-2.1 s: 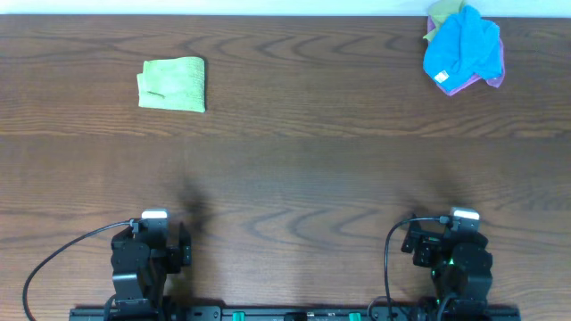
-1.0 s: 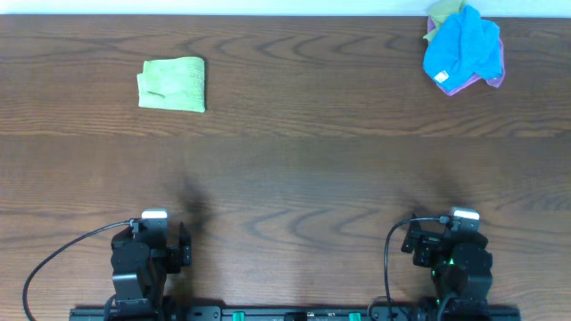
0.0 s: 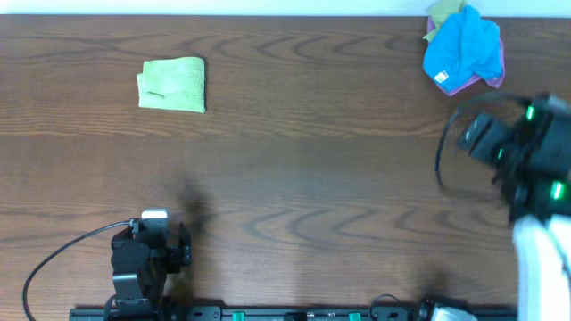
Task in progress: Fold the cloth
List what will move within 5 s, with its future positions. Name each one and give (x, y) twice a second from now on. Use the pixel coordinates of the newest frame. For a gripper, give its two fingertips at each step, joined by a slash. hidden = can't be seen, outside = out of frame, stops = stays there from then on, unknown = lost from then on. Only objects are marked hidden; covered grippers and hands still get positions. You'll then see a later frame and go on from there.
blue cloth: (462, 49) (462, 49) (462, 49) (462, 49) (459, 49) (429, 71) (382, 107) (359, 166) (342, 207) (302, 196) (319, 136)
robot's right gripper: (473, 120)/(522, 145) (491, 52)/(536, 71) (479, 33)/(520, 47) (462, 41)/(496, 55) (467, 52)/(467, 52) (473, 28)/(473, 28) (403, 88)/(403, 88) (401, 204)/(401, 204) (363, 214)/(363, 214) (304, 196)/(304, 196) (339, 108)/(373, 102)

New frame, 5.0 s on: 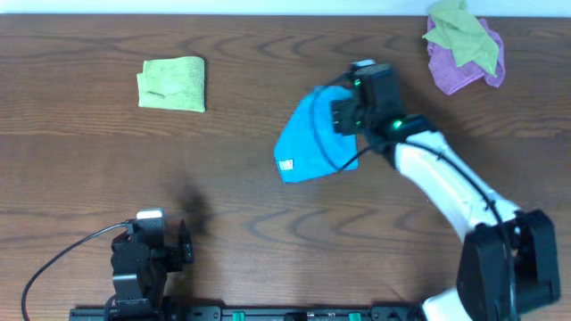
robot's left gripper: (138, 226)/(183, 222) (152, 222)/(193, 216) (156, 224)/(194, 215) stops
robot's right gripper: (339, 108)/(373, 102) (318, 132)/(354, 124) (302, 154)/(331, 147) (307, 155)/(333, 148) (310, 153)/(335, 147) (324, 150)/(324, 150) (321, 149)/(328, 147) (328, 147)/(328, 147) (330, 141)/(334, 140) (331, 142)/(337, 140) (346, 140)/(346, 140)

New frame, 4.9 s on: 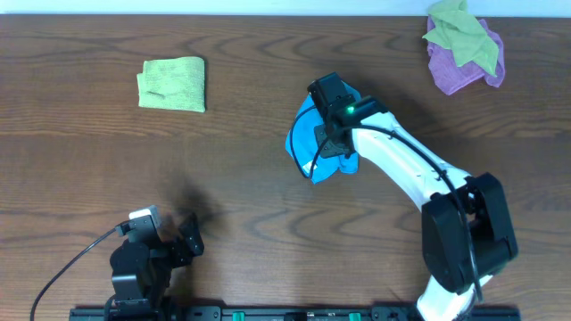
blue cloth: (325, 132) (344, 130) (357, 134) (360, 130) (360, 129) (359, 129) (359, 129) (359, 127) (356, 128) (320, 147) (305, 141)
robot's left gripper: (156, 224)/(194, 215) (178, 225)/(208, 213) (198, 224)/(224, 208) (263, 179)/(298, 168) (295, 174)/(321, 154) (312, 188)/(337, 166) (318, 182)/(340, 162) (321, 173)/(327, 168) (299, 169)/(300, 169) (256, 158)/(256, 157) (237, 109)/(238, 109)
robot's right gripper: (339, 142)/(339, 142) (402, 132)/(402, 132) (427, 137)/(427, 137) (425, 138)/(425, 138) (419, 136)/(419, 136) (416, 135)/(416, 135) (415, 133)/(415, 133) (412, 135)/(412, 135) (414, 133)/(414, 133) (369, 144)/(369, 144) (368, 102)/(368, 102)

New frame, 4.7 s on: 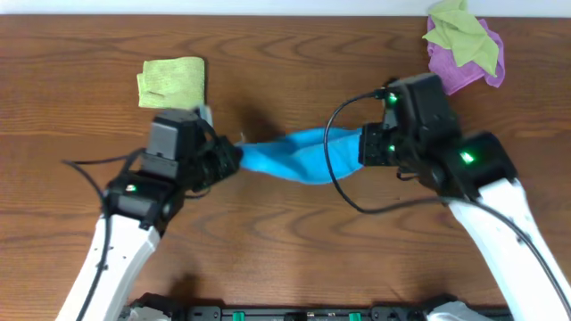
blue cloth: (306, 154) (305, 133) (304, 111) (303, 89) (309, 114) (318, 144) (323, 163) (323, 158) (321, 148) (321, 145) (321, 143)
robot's left gripper: (241, 149)/(241, 149) (243, 99)/(244, 98) (242, 42)/(243, 42) (241, 73)/(242, 73) (242, 122)/(243, 122) (257, 171)/(258, 171) (266, 212)/(266, 212) (267, 175)/(267, 175) (259, 138)/(260, 138) (262, 128)/(263, 128) (262, 125)/(263, 125)
robot's right gripper: (366, 138)/(366, 138) (372, 79)/(372, 79) (379, 45)/(379, 45) (381, 72)/(381, 72) (385, 122)/(385, 122) (392, 165)/(392, 165) (391, 207)/(391, 207) (389, 165)/(389, 165) (386, 140)/(386, 140) (385, 126)/(385, 126) (383, 119)/(383, 119)

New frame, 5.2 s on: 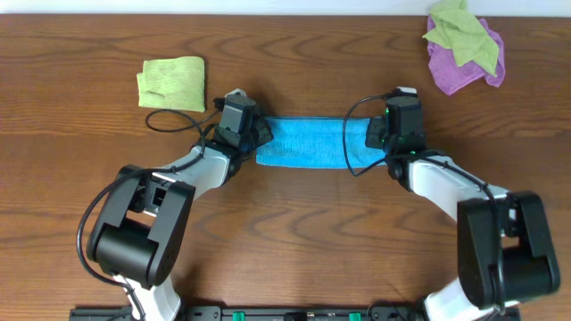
blue cloth: (320, 143) (320, 143) (320, 143) (320, 143) (320, 143) (320, 143) (320, 143) (320, 143) (317, 142) (307, 139) (291, 139)
robot's left gripper: (263, 124)/(264, 124) (258, 123)/(266, 120) (249, 122)/(269, 114) (271, 119)/(272, 118) (276, 126)/(277, 125) (275, 131)/(276, 130) (275, 131)/(276, 131) (275, 131)/(276, 131) (275, 131)/(276, 131) (275, 130)/(276, 130) (261, 125)/(262, 125)
robot's right gripper: (383, 121)/(383, 121) (374, 127)/(390, 129) (376, 126)/(402, 130) (374, 151)/(404, 166) (369, 158)/(394, 180) (368, 162)/(387, 184) (366, 144)/(381, 161) (374, 147)/(374, 147) (356, 136)/(356, 136) (338, 118)/(338, 118) (315, 130)/(315, 130)

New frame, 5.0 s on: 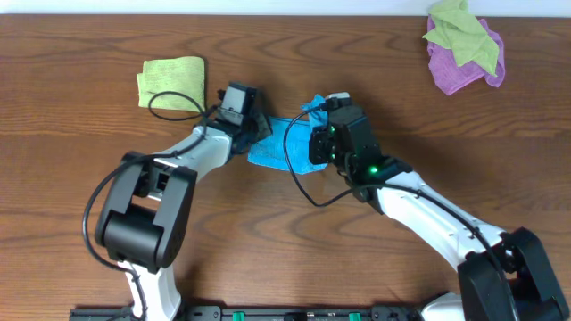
robot's left gripper: (261, 125)/(262, 125) (243, 115)/(244, 115) (205, 103)/(206, 102) (198, 101)/(199, 101) (198, 101)/(199, 101) (175, 108)/(201, 94) (207, 138)/(230, 117) (239, 173)/(258, 148) (254, 170)/(270, 145) (267, 156)/(274, 144) (272, 142)/(272, 141)
robot's right gripper: (315, 130)/(315, 130) (296, 126)/(296, 126) (275, 132)/(275, 132) (264, 137)/(264, 137) (236, 158)/(263, 144) (263, 145)/(304, 129) (379, 193)/(433, 184) (434, 255)/(480, 256) (433, 254)/(478, 257) (433, 254)/(478, 257) (427, 261)/(471, 263)

